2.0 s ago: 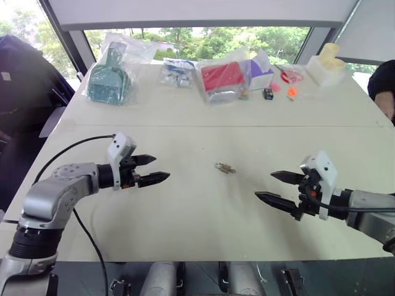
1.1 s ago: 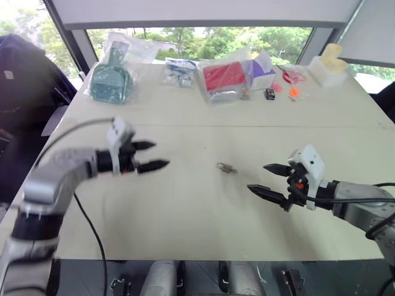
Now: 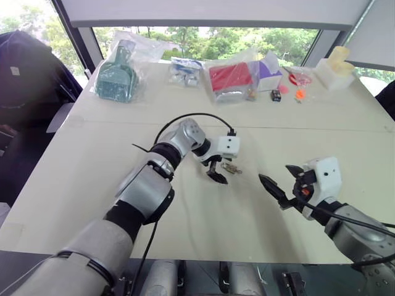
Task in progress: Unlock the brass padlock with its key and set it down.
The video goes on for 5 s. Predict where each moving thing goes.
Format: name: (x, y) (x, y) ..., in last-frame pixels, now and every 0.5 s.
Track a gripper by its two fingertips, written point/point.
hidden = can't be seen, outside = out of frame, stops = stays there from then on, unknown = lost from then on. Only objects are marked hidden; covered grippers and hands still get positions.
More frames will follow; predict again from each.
brass padlock with key: (231, 168) (233, 173) (233, 175) (234, 175) (233, 159) (226, 134) (222, 133) (219, 130) (217, 121) (217, 120) (217, 123)
left gripper: (233, 162)/(228, 184) (233, 169)/(232, 178) (235, 165)/(231, 184) (236, 167)/(233, 186) (236, 154)/(235, 166) (228, 130)/(229, 141) (225, 127)/(226, 138) (222, 124)/(224, 135) (220, 116)/(222, 127) (220, 114)/(222, 125) (220, 117)/(222, 128)
right gripper: (285, 165)/(259, 175) (286, 171)/(257, 179) (284, 170)/(257, 179) (284, 169)/(257, 178) (277, 165)/(253, 171) (257, 141)/(241, 144) (240, 131)/(231, 133) (229, 126)/(224, 126) (227, 129)/(218, 129) (227, 127)/(218, 127) (227, 119)/(224, 118)

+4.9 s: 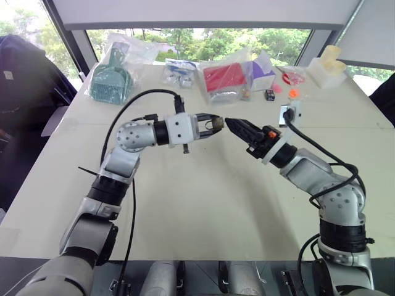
brass padlock with key: (217, 123) (217, 122) (217, 113) (215, 117) (217, 117) (223, 124) (224, 127) (227, 124) (229, 122) stops
left gripper: (220, 117)/(222, 128) (220, 116)/(222, 127) (220, 107)/(220, 118) (218, 111)/(219, 123) (221, 111)/(221, 123) (227, 117)/(224, 132) (226, 117)/(224, 136) (219, 109)/(222, 132) (212, 100)/(221, 128) (208, 105)/(217, 134) (199, 97)/(211, 124)
right gripper: (228, 120)/(225, 118) (224, 117)/(222, 117) (225, 109)/(222, 109) (230, 111)/(227, 108) (235, 119)/(222, 120) (228, 122)/(217, 124) (225, 123)/(217, 125) (227, 120)/(220, 121) (229, 117)/(222, 118) stops

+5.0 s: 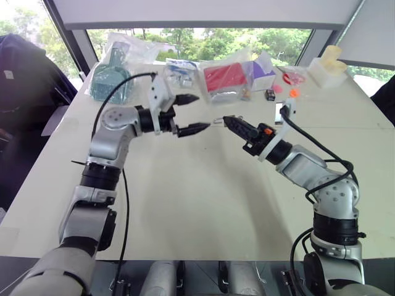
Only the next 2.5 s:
brass padlock with key: (228, 120) (228, 120) (225, 123) (225, 123) (222, 124) (216, 129)
left gripper: (199, 97)/(211, 124) (209, 102)/(220, 129) (210, 104)/(220, 131) (208, 102)/(219, 127) (209, 103)/(220, 128) (212, 96)/(223, 121)
right gripper: (230, 116)/(223, 117) (229, 115)/(222, 116) (226, 119)/(219, 120) (226, 119)/(219, 120) (224, 121)/(216, 121) (218, 128)/(210, 129)

